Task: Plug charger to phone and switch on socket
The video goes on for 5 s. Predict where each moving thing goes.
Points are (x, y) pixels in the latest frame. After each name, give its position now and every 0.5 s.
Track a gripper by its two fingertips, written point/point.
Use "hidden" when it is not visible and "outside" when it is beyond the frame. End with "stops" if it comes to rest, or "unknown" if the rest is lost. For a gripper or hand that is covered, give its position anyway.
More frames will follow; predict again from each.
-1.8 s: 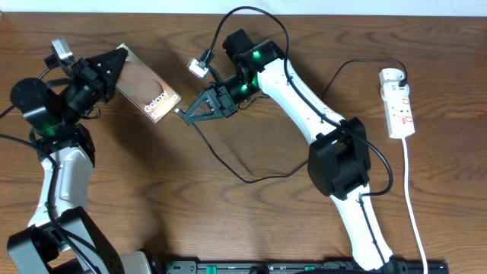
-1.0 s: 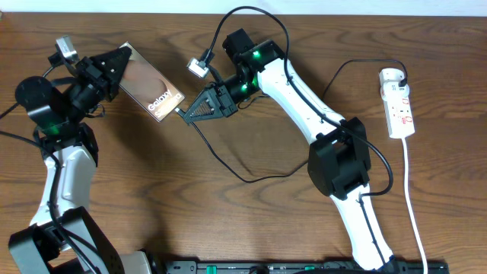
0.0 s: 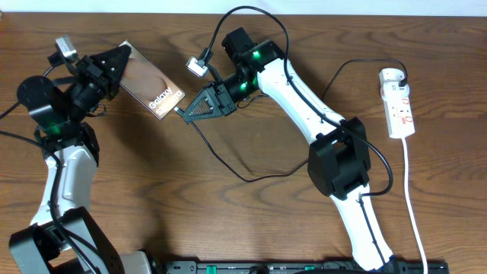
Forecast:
black charger cable: (297, 169) (297, 169) (297, 168) (297, 167) (297, 167) (296, 166) (296, 166) (296, 165) (294, 161) (294, 158) (294, 156)
robot's left gripper: (128, 49)/(128, 48) (128, 48)/(128, 48) (127, 48)/(127, 47) (127, 48)/(127, 47) (126, 47)/(126, 47) (125, 47)/(125, 46) (124, 46)/(124, 45) (121, 44)/(121, 44) (121, 40)/(121, 40) (123, 39)/(123, 39) (126, 39)/(126, 39)
robot's right gripper: (184, 118)/(184, 118) (184, 117)/(184, 117) (183, 116)/(183, 116) (183, 115)/(183, 115) (182, 114)/(182, 114) (180, 114)/(180, 114) (180, 113)/(180, 113) (178, 110)/(178, 110) stops

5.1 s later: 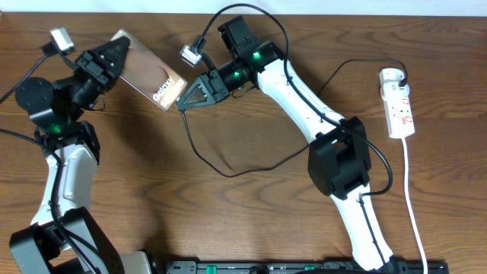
Galaxy phone: (146, 70) (146, 75) (144, 82) (144, 89) (145, 92) (145, 93) (145, 93) (145, 93) (145, 93) (146, 92) (148, 91)
black charger cable: (294, 155) (295, 159) (299, 167) (308, 184) (314, 196) (315, 197) (315, 197) (312, 196) (313, 190) (313, 185) (311, 182)
robot's left gripper: (130, 42)/(130, 42) (130, 46)/(130, 46) (133, 57)/(133, 57) (129, 60)/(129, 60) (131, 63)/(131, 62) stops
robot's right gripper: (179, 105)/(179, 105) (180, 104)/(180, 104) (190, 105)/(190, 105) (236, 115)/(236, 115) (274, 119)/(274, 119) (261, 119)/(282, 117) (257, 127)/(275, 127) (262, 126)/(262, 126) (213, 139)/(213, 139) (200, 148)/(200, 148) (196, 143)/(196, 143)

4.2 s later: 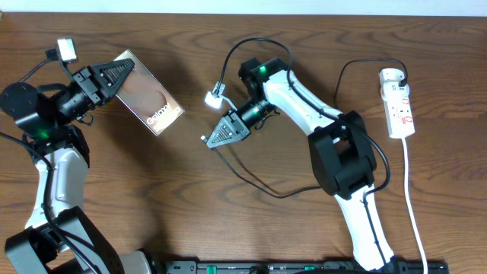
Galaxy phone: (145, 93) (147, 92) (149, 90) (152, 89) (155, 88) (154, 85) stops
black charger cable: (314, 187) (312, 184) (310, 180) (308, 175) (306, 170) stops
robot's left gripper: (131, 63)/(131, 62) (131, 62)/(131, 62) (140, 61)/(140, 61) (143, 59)/(143, 59) (143, 59)/(143, 59) (140, 56)/(140, 56) (138, 55)/(138, 54) (139, 55)/(139, 55) stops
robot's right gripper: (209, 145)/(209, 145) (197, 145)/(197, 145) (195, 140)/(195, 140) (192, 135)/(192, 135) (190, 123)/(190, 123) (190, 124)/(190, 124) (188, 125)/(188, 125) (192, 121)/(192, 121) stops

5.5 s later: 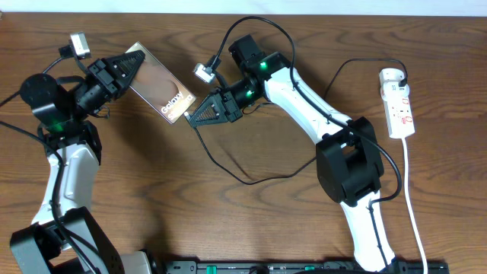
Galaxy phone: (157, 83) (158, 86) (158, 87) (160, 91) (146, 92) (145, 114) (152, 138) (162, 151) (170, 156) (171, 159) (170, 162)
black charger cable: (305, 165) (305, 167) (305, 167) (306, 167) (304, 162) (306, 166) (310, 172) (314, 177) (319, 180) (323, 181) (324, 180)
robot's left gripper: (142, 54)/(143, 54) (146, 56)/(146, 56) (148, 59)/(149, 59) (150, 60)/(150, 60) (137, 62)/(137, 62) (129, 82)/(129, 82) (136, 118)/(136, 117) (155, 135)/(156, 134) (155, 139)/(159, 132) (153, 150)/(163, 133) (146, 159)/(159, 140)
robot's right gripper: (190, 123)/(190, 123) (190, 123)/(190, 123) (190, 123)/(190, 123) (191, 123)/(190, 122) (193, 126)/(188, 119) (202, 114)/(219, 106) (217, 109)/(244, 101) stops

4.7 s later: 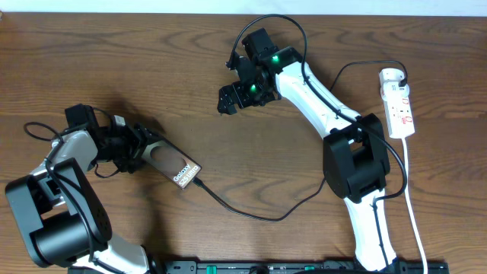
black charger cable: (324, 180) (324, 180) (324, 180) (330, 170) stops
robot's left gripper: (149, 155)/(161, 137) (143, 163)/(157, 143) (132, 163)/(150, 143) (116, 112)/(150, 101) (133, 106)/(168, 101) (135, 107)/(169, 102) (135, 108)/(170, 103) (135, 108)/(170, 103) (136, 109)/(170, 103) (136, 109)/(170, 103) (137, 115)/(171, 109)
robot's right gripper: (220, 109)/(248, 101) (220, 110)/(247, 102) (220, 110)/(248, 102) (266, 61)/(302, 56) (426, 21)/(474, 34) (397, 74)/(430, 81) (382, 86)/(412, 95) (374, 90)/(405, 97) (372, 90)/(403, 98) (373, 88)/(403, 98) (396, 73)/(430, 89)

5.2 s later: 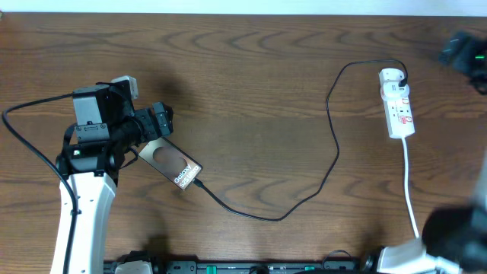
robot's left gripper: (137, 116)/(171, 110) (137, 116)/(172, 110) (137, 116)/(172, 110) (138, 114)/(174, 110) (101, 126)/(147, 122) (122, 158)/(160, 154) stops
robot's right gripper: (453, 47)/outside (471, 74)/outside (438, 94)/(472, 131) (438, 94)/(472, 131) (437, 94)/(471, 131) (437, 94)/(471, 131) (437, 94)/(471, 131) (437, 94)/(471, 131) (432, 58)/(466, 88) (376, 101)/(421, 104) (364, 143)/(407, 145)

